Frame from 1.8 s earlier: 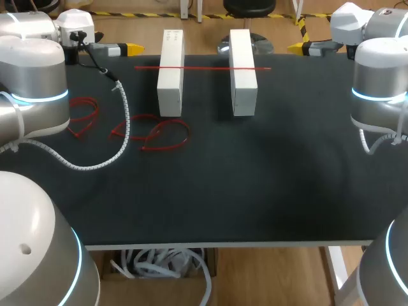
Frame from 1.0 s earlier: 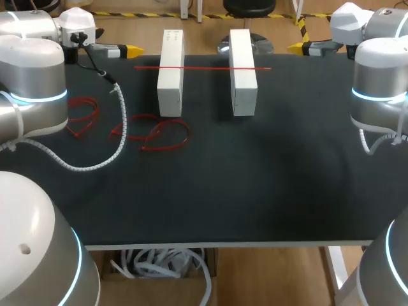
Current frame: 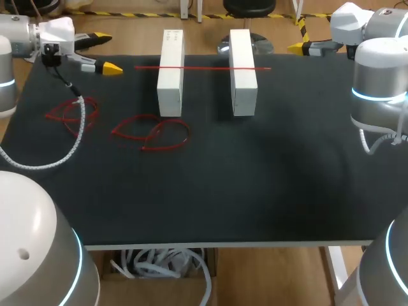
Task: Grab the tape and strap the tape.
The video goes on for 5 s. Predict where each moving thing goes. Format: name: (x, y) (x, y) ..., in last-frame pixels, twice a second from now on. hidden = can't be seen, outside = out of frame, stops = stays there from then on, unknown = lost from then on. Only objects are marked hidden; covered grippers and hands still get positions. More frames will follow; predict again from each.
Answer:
robot's left gripper: (116, 53) (122, 57) (124, 56) (127, 56) (129, 57) (132, 65) (137, 65) stops

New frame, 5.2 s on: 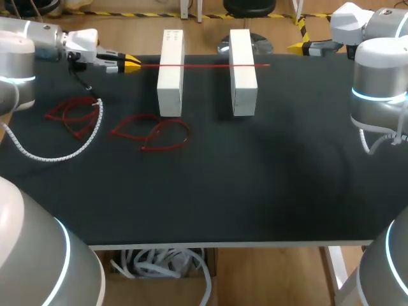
red zip tie: (201, 66) (200, 58) (199, 34) (211, 13) (252, 7) (257, 7) (253, 9) (267, 7) (275, 7) (280, 8) (286, 8)
robot's left gripper: (137, 64) (133, 50) (131, 18) outside outside outside outside outside outside outside outside

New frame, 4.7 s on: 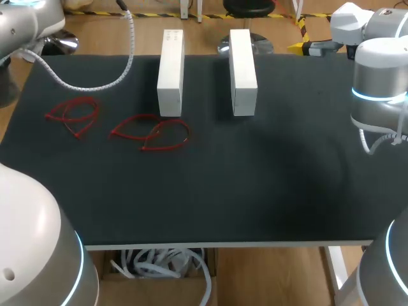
red zip tie: (282, 9) (288, 8) (293, 7) stops
robot's right gripper: (309, 33) (309, 33) (309, 33) (309, 33) (323, 30) (320, 24) (318, 22) (322, 18) (324, 16) (327, 4) (326, 6)

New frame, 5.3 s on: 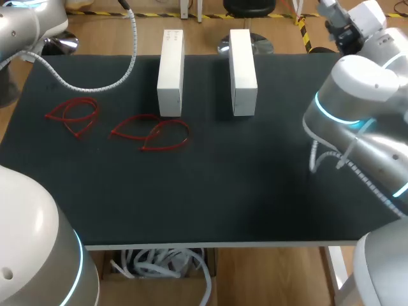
red zip tie: (292, 7) (292, 7) (292, 7) (291, 6) (291, 6) (290, 5) (289, 5) (289, 5) (288, 4) (288, 2) (282, 2)
robot's right gripper: (320, 2) (311, 10) (296, 3) outside (290, 0) (291, 2) (292, 2) (298, 6) (299, 7) (299, 4) (298, 4)

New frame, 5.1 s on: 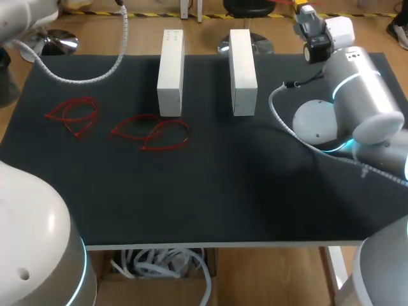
red zip tie: (280, 2) (268, 5) (265, 5) (265, 4) (263, 4) (256, 4) (255, 5) (251, 11) (249, 13) (248, 14) (246, 14)

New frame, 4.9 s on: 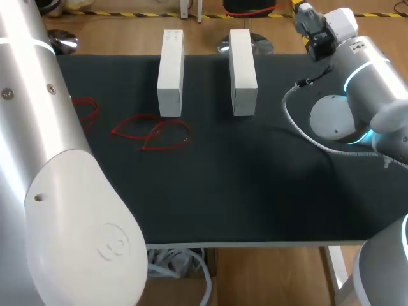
red zip tie: (246, 14) (244, 16) (241, 19) (241, 20) (242, 21) (242, 22) (243, 26) (242, 24) (237, 17) (223, 10) (217, 9)
robot's right gripper: (295, 2) (295, 2) (295, 2) (295, 2) (293, 7) (290, 1) outside outside outside outside outside

